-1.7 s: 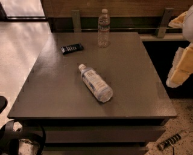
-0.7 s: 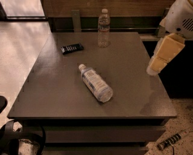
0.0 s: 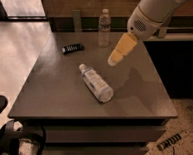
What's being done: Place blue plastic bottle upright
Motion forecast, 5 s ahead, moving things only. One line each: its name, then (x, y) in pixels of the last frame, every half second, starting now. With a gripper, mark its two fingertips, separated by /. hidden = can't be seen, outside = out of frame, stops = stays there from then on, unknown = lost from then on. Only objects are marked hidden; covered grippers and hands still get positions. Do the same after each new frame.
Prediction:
robot gripper with yellow fingers: (111, 63)/(138, 31) (88, 67)/(123, 44) (80, 68)/(119, 49) (79, 69)/(118, 50) (78, 73)/(118, 54) (78, 80)/(117, 59) (76, 85)/(115, 65) (77, 89)/(111, 72) (88, 89)/(103, 78) (88, 89)/(102, 79) (88, 89)/(101, 79)

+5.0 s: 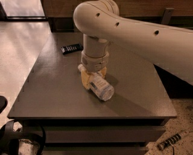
blue-and-white labeled plastic bottle: (97, 83) (98, 73) (100, 63) (99, 56) (95, 56) (91, 59) (90, 61) (89, 60) (85, 62) (82, 64) (81, 65)
robot gripper with yellow fingers: (88, 89)/(101, 79) (89, 79)/(103, 68) (90, 69)/(102, 58) (88, 62)/(98, 52) (84, 62)/(93, 51) (81, 68)/(89, 55) (80, 70)/(88, 56) (79, 70)/(86, 55) (76, 71)/(83, 57) (73, 73)/(80, 59) (72, 74)/(78, 60)

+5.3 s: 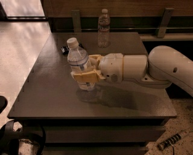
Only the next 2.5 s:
blue-and-white labeled plastic bottle: (81, 66) (83, 68) (86, 71) (87, 73) stops
robot gripper with yellow fingers: (72, 75)/(79, 60) (74, 76)/(81, 62) (77, 79)/(84, 64) (78, 80)/(86, 66) stops

